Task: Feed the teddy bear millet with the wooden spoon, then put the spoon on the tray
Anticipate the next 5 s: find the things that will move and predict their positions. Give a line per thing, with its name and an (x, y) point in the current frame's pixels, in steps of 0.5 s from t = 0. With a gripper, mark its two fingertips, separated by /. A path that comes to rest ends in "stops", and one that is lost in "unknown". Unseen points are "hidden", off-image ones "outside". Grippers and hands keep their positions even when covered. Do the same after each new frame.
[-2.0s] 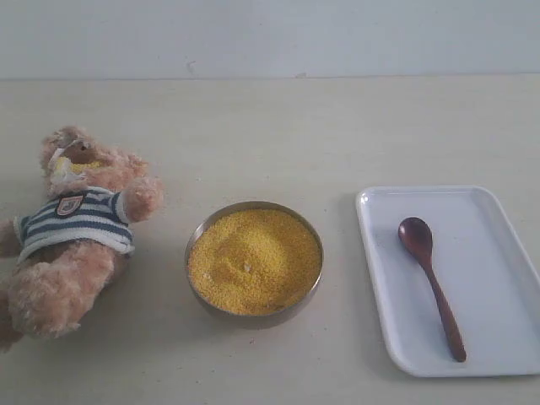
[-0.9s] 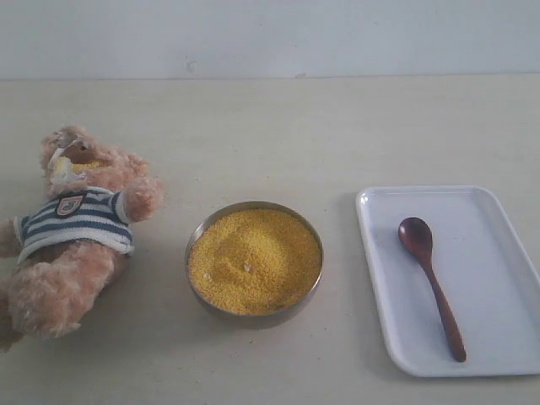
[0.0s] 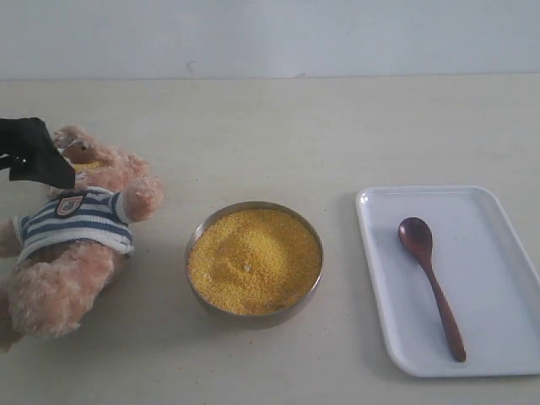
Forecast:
teddy bear in striped shirt: (74, 231) (70, 235) (63, 229) (84, 214) (111, 206) (101, 191) (89, 195) (83, 207) (83, 209) stops
robot's left gripper: outside/(73, 184) (41, 258)/(122, 251) (63, 270)/(103, 272) (64, 209)/(88, 231) (66, 221)/(64, 262) (24, 169)/(34, 209) (16, 203)/(33, 237) (26, 234)/(45, 264) (25, 235)/(44, 265) (20, 239)/(40, 269) (26, 240)/(47, 269)
robot's right gripper: outside outside outside outside outside outside (432, 299)/(470, 292) (421, 300)/(458, 287) (446, 273)/(446, 272) (428, 274)/(461, 256) (412, 290)/(449, 273)

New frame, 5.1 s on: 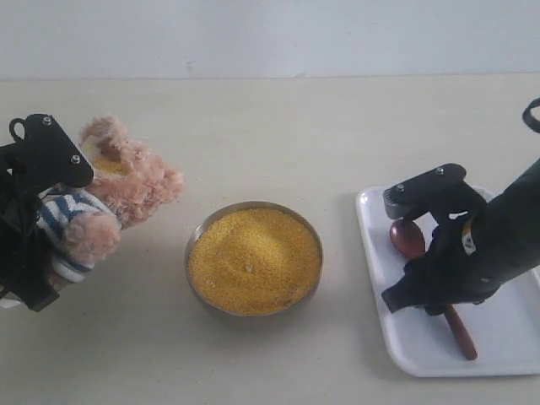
teddy bear in striped shirt: (84, 211) (84, 211) (84, 211) (84, 211) (84, 211) (85, 210) (86, 209) (86, 209) (88, 215) (97, 227) (101, 231)
dark wooden spoon: (433, 284) (435, 273) (386, 247) (337, 221) (323, 236) (297, 254) (290, 259) (289, 262) (282, 245) (235, 198) (196, 161)
robot's left gripper: (26, 240)/(47, 269) (27, 240)/(47, 268) (27, 240)/(47, 268) (27, 240)/(47, 268) (27, 240)/(47, 268) (32, 238)/(53, 267) (33, 239)/(53, 267) (33, 239)/(53, 267) (32, 240)/(52, 269) (45, 250)/(60, 282) (49, 251)/(59, 281)
robot's right gripper: (413, 300)/(449, 282) (433, 282)/(439, 279) (405, 198)/(406, 190) (347, 218)/(344, 210) (328, 243)/(325, 236) (299, 266)/(297, 257) (330, 295)/(332, 287) (308, 284)/(310, 276) (291, 268)/(295, 261) (243, 204)/(247, 198) (203, 183)/(206, 176)

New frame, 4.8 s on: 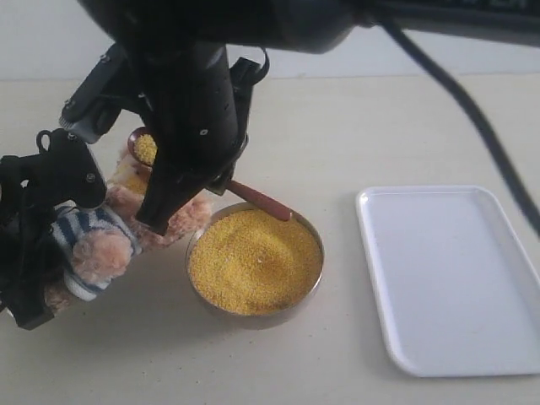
teddy bear in striped shirt: (101, 231) (101, 231) (100, 233) (98, 235) (100, 233) (104, 229) (102, 225) (100, 221) (85, 195) (76, 186) (71, 190)
dark wooden spoon: (207, 174) (180, 142) (161, 139) (142, 136) (133, 144) (133, 154) (186, 139) (238, 123) (375, 139) (435, 230) (444, 276)
robot's left gripper: (48, 249)/(60, 282) (48, 251)/(59, 280) (47, 252)/(58, 281) (45, 258)/(55, 287) (47, 256)/(58, 285) (53, 249)/(64, 278) (53, 249)/(64, 278) (53, 249)/(64, 278) (50, 222)/(73, 242) (47, 219)/(74, 235) (46, 219)/(74, 234)
robot's right gripper: (216, 189)/(220, 183) (195, 155)/(198, 148) (193, 130)/(194, 123) (190, 125)/(191, 117) (188, 114)/(190, 106) (172, 97)/(173, 89) (174, 106)/(175, 98) (229, 141)/(234, 136) (374, 136)/(380, 132) (445, 272)/(451, 270) (443, 295)/(451, 292)

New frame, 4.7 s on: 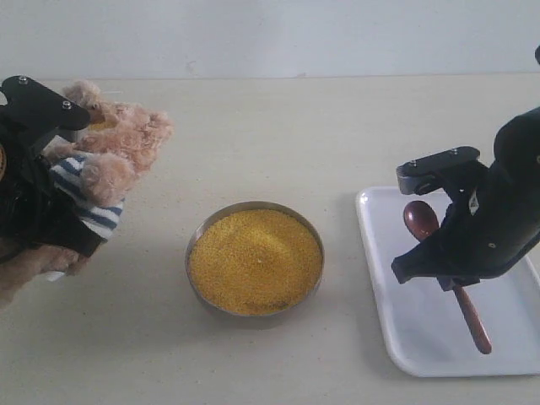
teddy bear in striped shirt: (73, 186) (69, 193) (64, 205) (59, 227) (67, 222) stops
dark wooden spoon: (446, 272) (443, 279) (440, 285) stops
robot's left gripper: (46, 219)/(74, 235) (46, 219)/(74, 234) (44, 221)/(73, 231) (47, 247)/(76, 254) (28, 177)/(78, 188) outside outside outside outside outside outside
robot's right gripper: (445, 284)/(451, 282) (430, 295)/(461, 287) (435, 247)/(484, 237) (443, 238)/(493, 227) (441, 234)/(489, 223) (454, 207)/(454, 207) outside outside stops

